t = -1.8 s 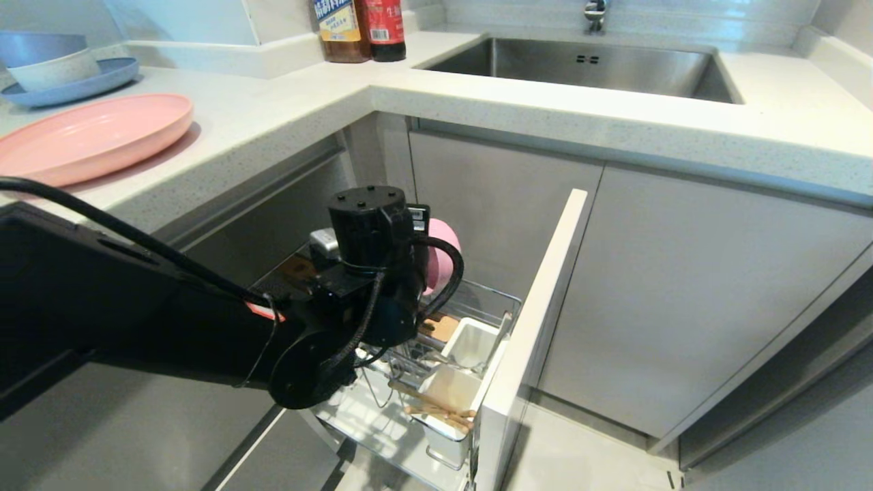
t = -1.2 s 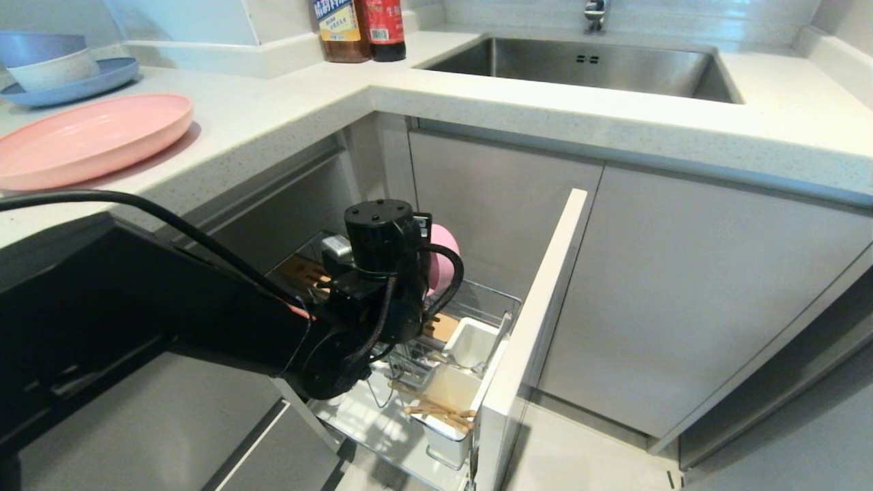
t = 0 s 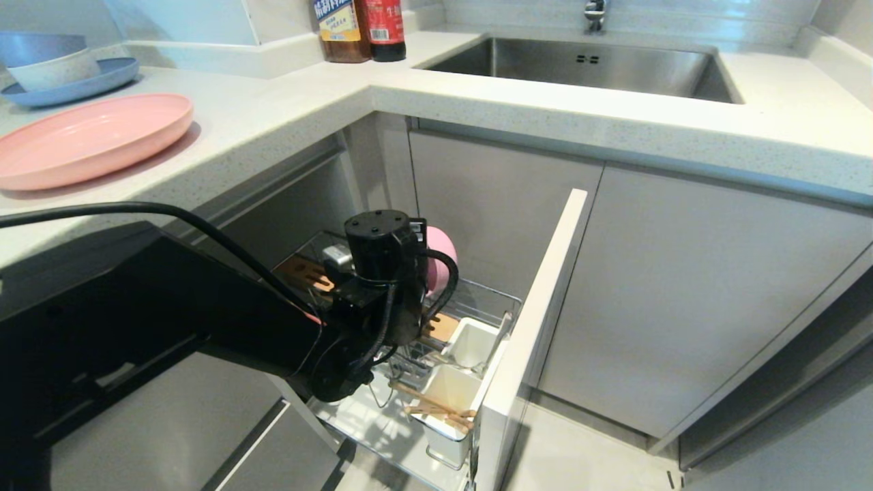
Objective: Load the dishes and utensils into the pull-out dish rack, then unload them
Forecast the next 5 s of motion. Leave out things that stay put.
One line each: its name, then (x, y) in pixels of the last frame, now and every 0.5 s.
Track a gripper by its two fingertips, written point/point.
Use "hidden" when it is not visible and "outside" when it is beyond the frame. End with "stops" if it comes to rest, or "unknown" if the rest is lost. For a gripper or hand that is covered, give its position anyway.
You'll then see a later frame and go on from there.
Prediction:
pink bowl: (421, 261) (423, 269) (424, 273) stops
robot's left gripper: (421, 231)/(421, 230) (422, 242)/(422, 241) (423, 247)/(423, 246) (424, 261)/(425, 240) (424, 272)/(427, 225) (405, 282)/(410, 222) (389, 271)/(396, 231) (390, 239)/(390, 238) (419, 179)/(420, 179) (432, 77)/(434, 76) outside

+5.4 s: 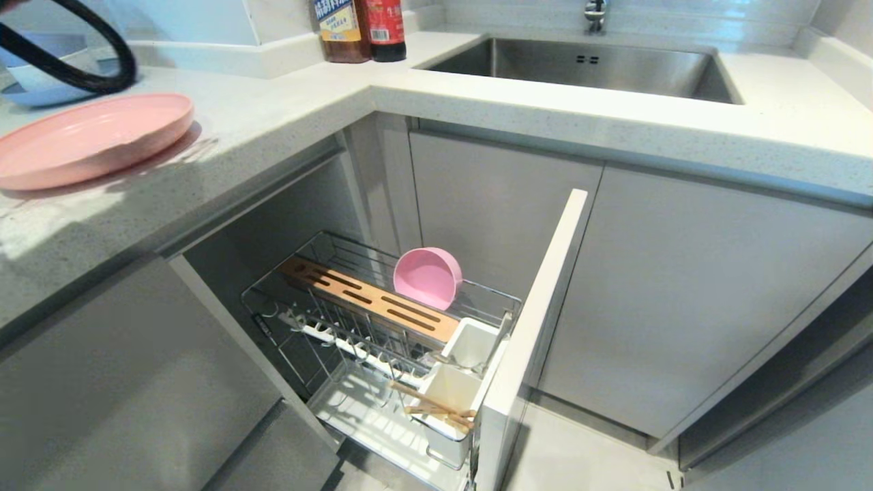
robot's left gripper: outside outside outside outside outside outside (60, 12)/(63, 13) (36, 76)/(121, 75) (66, 98)/(167, 78) (90, 117)/(196, 97) (119, 132)/(223, 117)

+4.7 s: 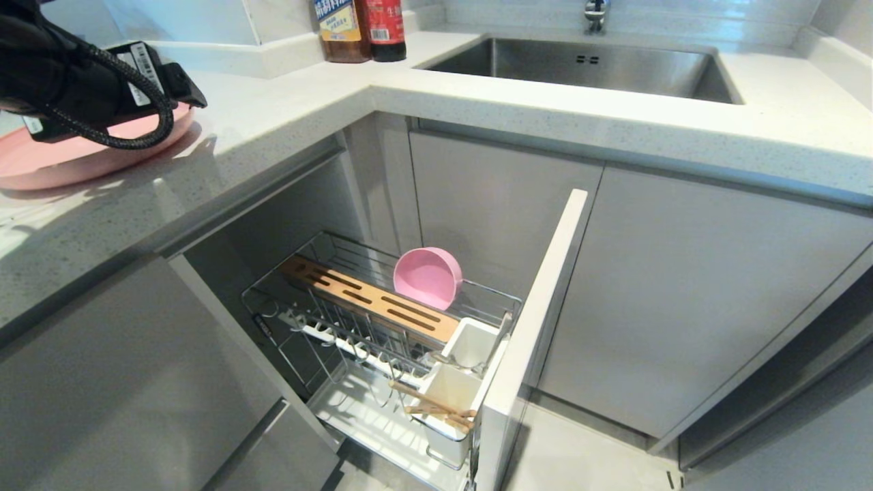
pink plate: (86, 140) (86, 140) (84, 141) (76, 145) (51, 133) (15, 107) (0, 68) (87, 31) (194, 1) (322, 10) (394, 64)
robot's left gripper: (106, 124)/(211, 106) (125, 136)/(228, 123) (142, 138)/(218, 129) (175, 134)/(185, 132) (157, 136)/(168, 135) (51, 68)/(57, 67) outside outside outside outside outside

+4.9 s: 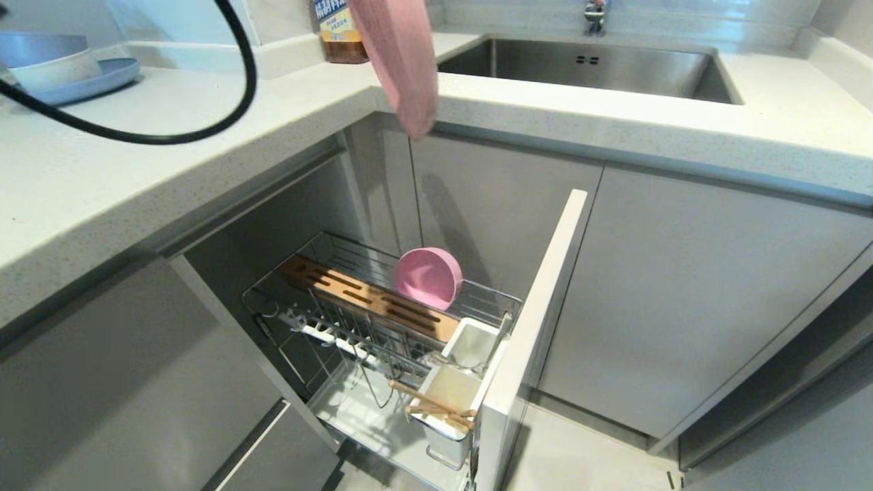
pink plate: (391, 30) (402, 158) (402, 237) (400, 268) (399, 288) (398, 293) (384, 291) (381, 297) (377, 304) (376, 308) (375, 310)
robot's left gripper: outside (405, 46)/(406, 42) (400, 143)/(401, 140) (387, 180)/(388, 177) (377, 217)/(378, 215) (369, 220)/(369, 217) (355, 223)/(355, 221) (347, 257)/(348, 254) (347, 263)/(348, 261) (348, 267)/(349, 265) (346, 273)/(347, 270)

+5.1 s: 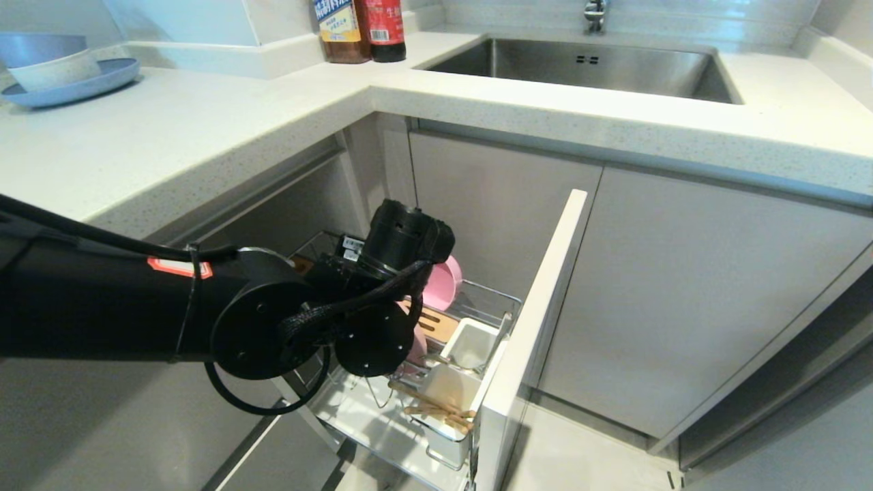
robot's left gripper: (344, 274)/(345, 271) (337, 284)/(343, 271) (327, 306)/(350, 256) (329, 302)/(358, 234) (327, 270)/(343, 239) (312, 178)/(313, 177) (161, 0)/outside outside outside outside outside

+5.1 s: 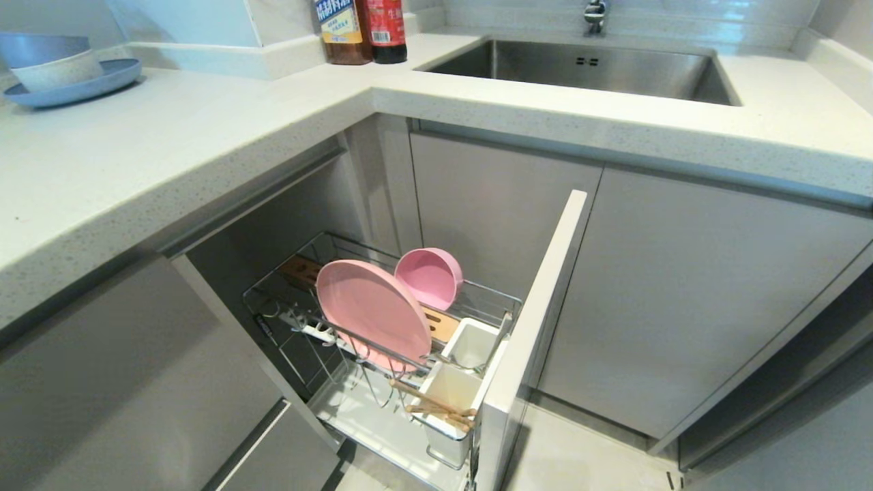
robot's left gripper: outside outside outside outside outside outside outside outside outside (376, 94)/(377, 92) (382, 178)/(383, 176)

